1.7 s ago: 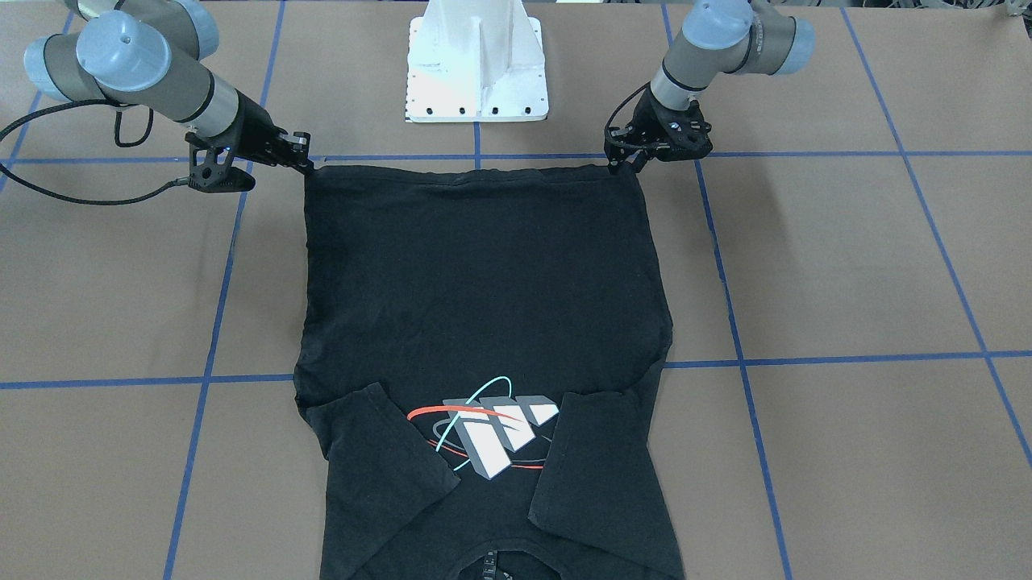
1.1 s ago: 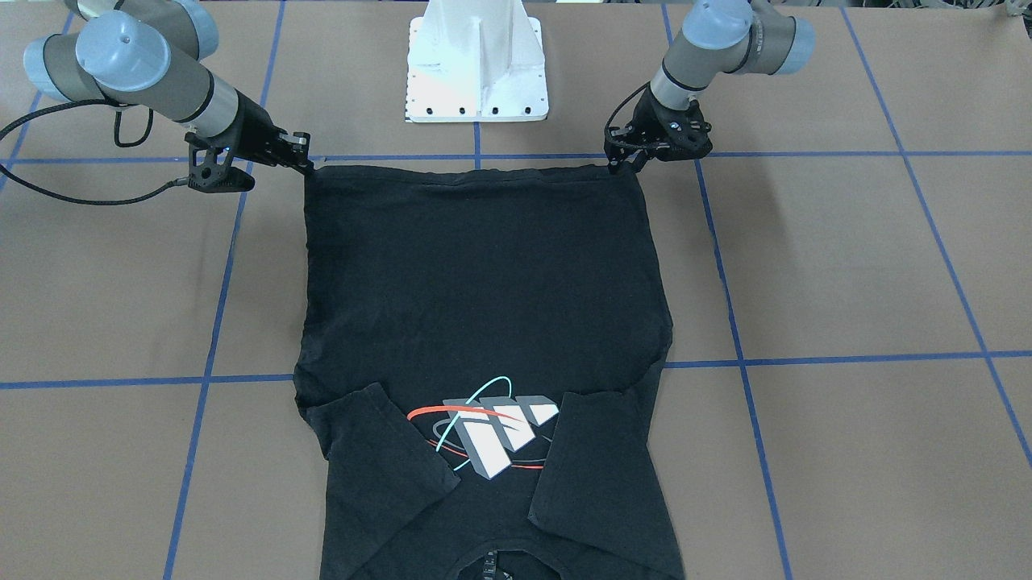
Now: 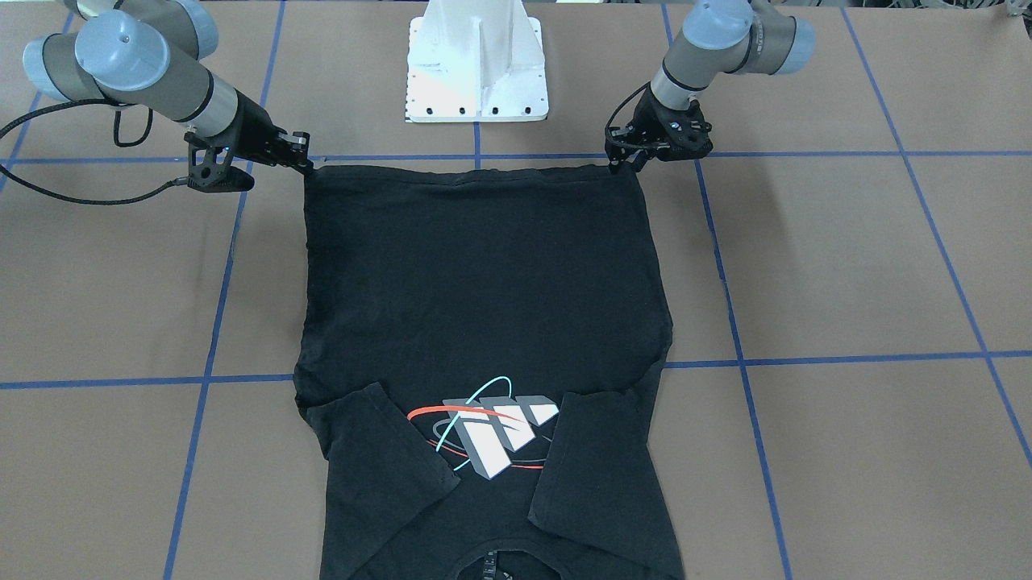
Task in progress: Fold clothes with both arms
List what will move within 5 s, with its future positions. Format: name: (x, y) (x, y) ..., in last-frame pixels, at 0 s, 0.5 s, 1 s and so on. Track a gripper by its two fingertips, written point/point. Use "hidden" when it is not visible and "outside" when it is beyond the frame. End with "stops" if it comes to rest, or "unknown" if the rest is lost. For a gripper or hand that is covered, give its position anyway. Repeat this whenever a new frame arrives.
black T-shirt: (487, 380) (487, 380) (487, 380) (487, 380) (487, 380) (487, 374) (479, 346) (474, 303) (469, 258) (469, 263) (472, 284)
robot's left gripper: (632, 170)/(610, 172) (628, 171)/(614, 172) (628, 170)/(614, 171) (627, 168)/(615, 169) (619, 166)/(618, 166) (610, 143)/(609, 143) (600, 88)/(599, 88) (631, 60)/(630, 59) (627, 18)/(626, 17) (626, 9)/(625, 8) (622, 58)/(621, 57)
robot's right gripper: (311, 170)/(311, 170) (312, 170)/(311, 170) (311, 170)/(311, 170) (311, 170)/(310, 170) (308, 169)/(308, 169) (300, 163)/(300, 163) (269, 137)/(269, 137) (246, 74)/(245, 74) (262, 34)/(261, 34) (268, 68)/(268, 68) (254, 146)/(254, 146)

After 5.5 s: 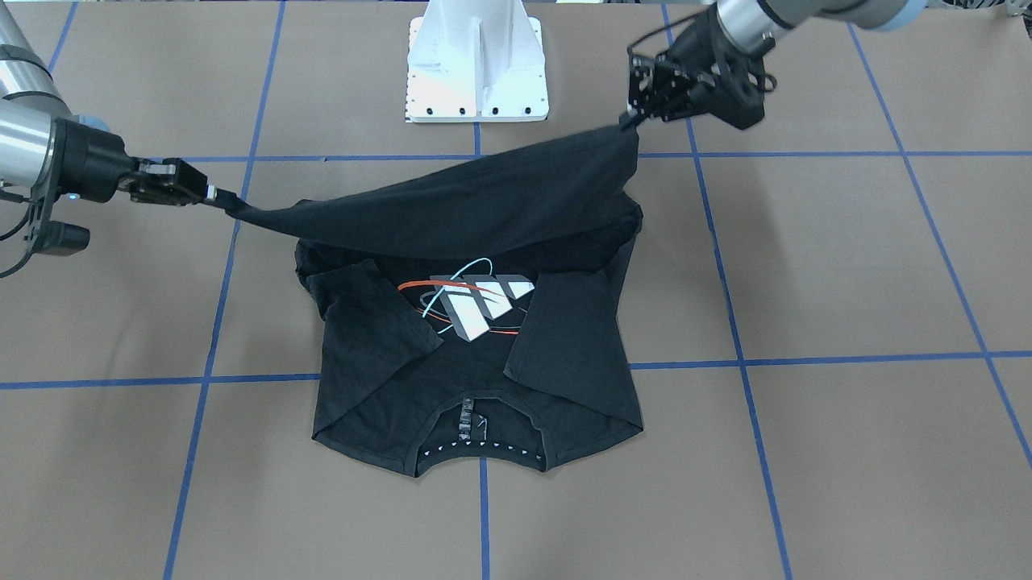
black T-shirt: (474, 306) (476, 322) (477, 338) (478, 344) stops
robot's left gripper: (637, 166)/(636, 165) (676, 258)/(675, 258) (684, 322)/(682, 322) (690, 348)/(688, 347) (683, 376)/(682, 376) (677, 384)/(676, 384) (687, 392)/(686, 392) (687, 396)/(685, 396) (677, 398)/(676, 398) stops
robot's right gripper: (232, 219)/(232, 219) (233, 277)/(233, 277) (233, 340)/(232, 340) (236, 391)/(236, 391) (252, 416)/(252, 416) (271, 415)/(270, 415) (258, 417)/(258, 417) (246, 417)/(246, 417) (242, 418)/(241, 417) (237, 417)/(237, 417) (233, 418)/(233, 418)

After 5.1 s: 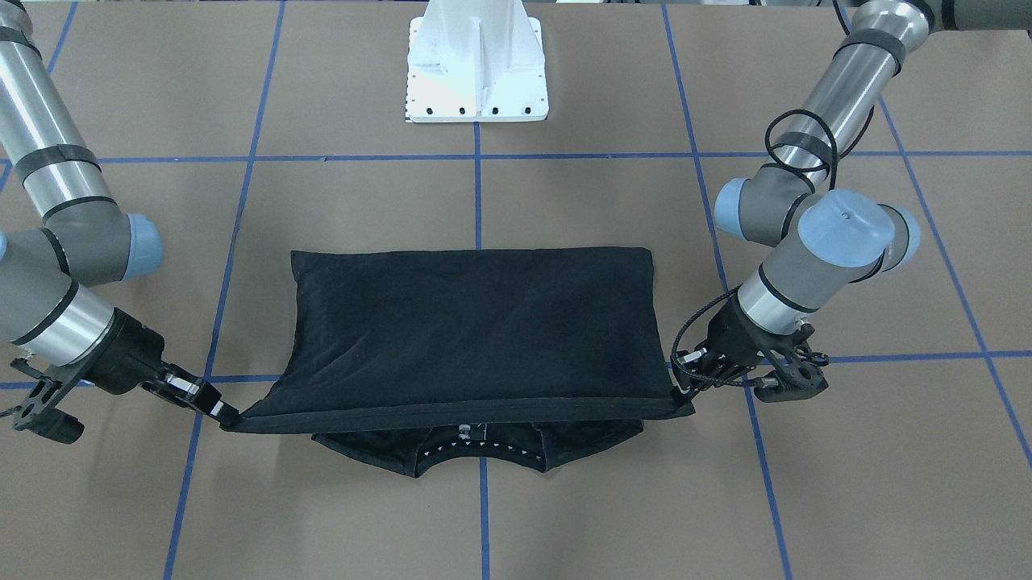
black T-shirt: (477, 351) (476, 354) (476, 356) (476, 356) (476, 356) (476, 356) (476, 356) (475, 355) (473, 351) (476, 317) (480, 283)
robot's left gripper: (677, 399)/(675, 399) (680, 398)/(668, 399) (711, 395)/(662, 396) (713, 384)/(662, 383) (710, 377)/(659, 375) (708, 375)/(657, 373) (708, 376)/(657, 373) (709, 376)/(658, 374) (713, 375)/(662, 373) (718, 373)/(667, 371) (719, 367)/(669, 364)
robot's right gripper: (234, 418)/(234, 418) (239, 417)/(238, 417) (255, 409)/(226, 401) (267, 348)/(229, 340) (314, 281)/(273, 273) (326, 267)/(284, 259) (327, 268)/(288, 260) (321, 268)/(302, 264) (321, 242)/(320, 242) (364, 147)/(363, 147) (423, 88)/(421, 88)

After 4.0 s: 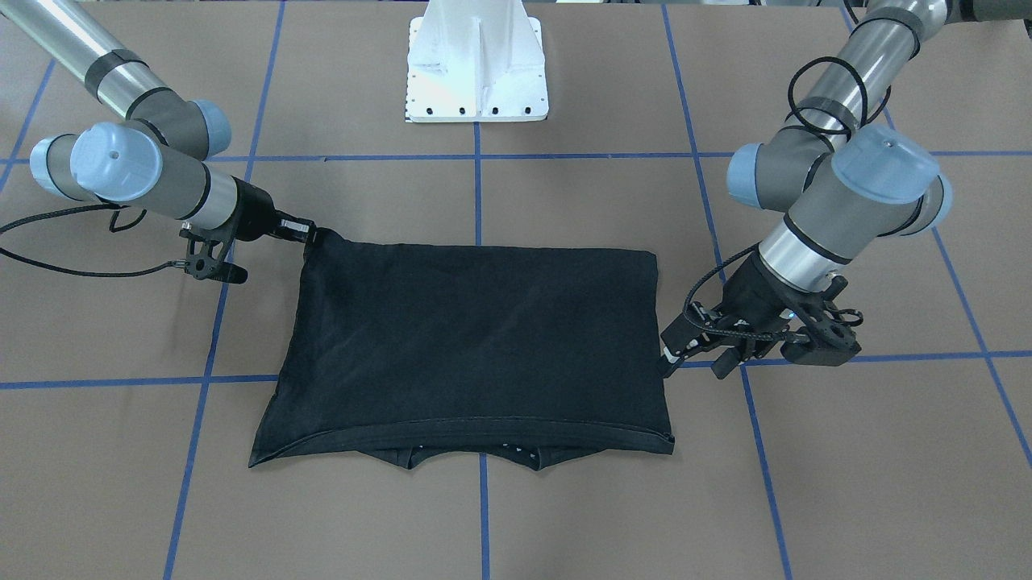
black T-shirt: (472, 351) (476, 317) (480, 284) (482, 267) (482, 267) (482, 267) (482, 267) (482, 267) (482, 267) (482, 267) (497, 289)
robot's left gripper: (713, 375)/(662, 373) (718, 373)/(667, 371) (719, 368)/(669, 364) (711, 348)/(662, 341) (689, 291)/(644, 290) (661, 276)/(619, 281) (669, 289)/(628, 299) (665, 288)/(625, 297) (648, 288)/(623, 293) (632, 288)/(628, 288) (650, 334)/(646, 334)
robot's right gripper: (321, 244)/(320, 243) (363, 149)/(362, 149) (423, 88)/(421, 88) (441, 100)/(425, 101) (426, 165)/(383, 170) (409, 199)/(367, 206) (410, 203)/(367, 210) stops

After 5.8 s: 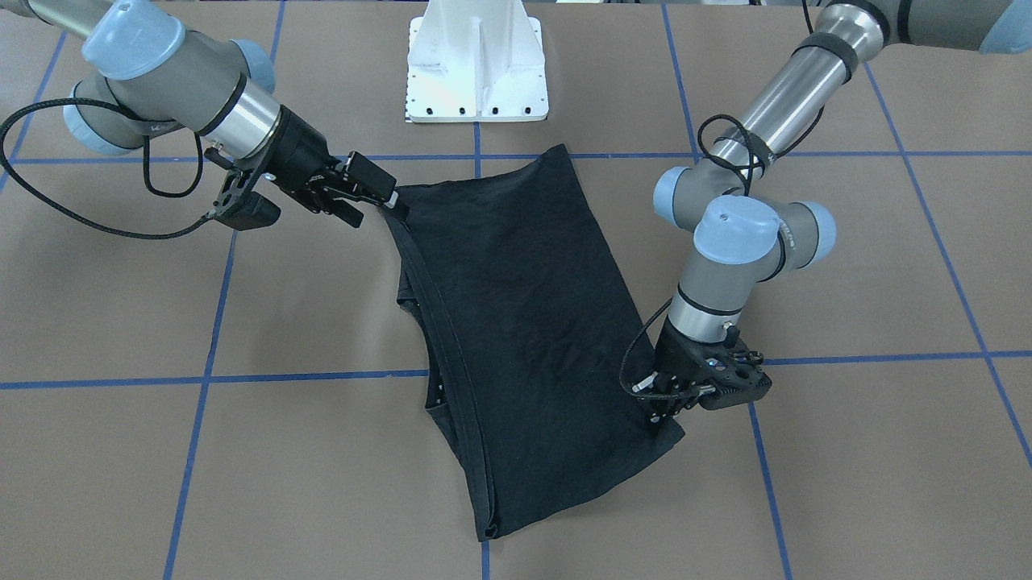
black T-shirt: (532, 342) (525, 351) (518, 360) stops
robot's left gripper: (655, 432)/(651, 433) (625, 470)/(621, 470) (610, 482)/(606, 483) (641, 488)/(601, 494) (721, 473)/(664, 475) (746, 382)/(689, 378) (746, 349)/(689, 343) (742, 344)/(685, 339) (737, 343)/(681, 337) stops
robot's right gripper: (405, 216)/(363, 223) (402, 221)/(360, 226) (400, 223)/(358, 229) (392, 229)/(348, 238) (388, 245)/(339, 254) (413, 251)/(357, 262) (437, 225)/(384, 241) (436, 220)/(385, 236) (433, 224)/(383, 239) (430, 226)/(381, 240) (426, 230)/(376, 244)

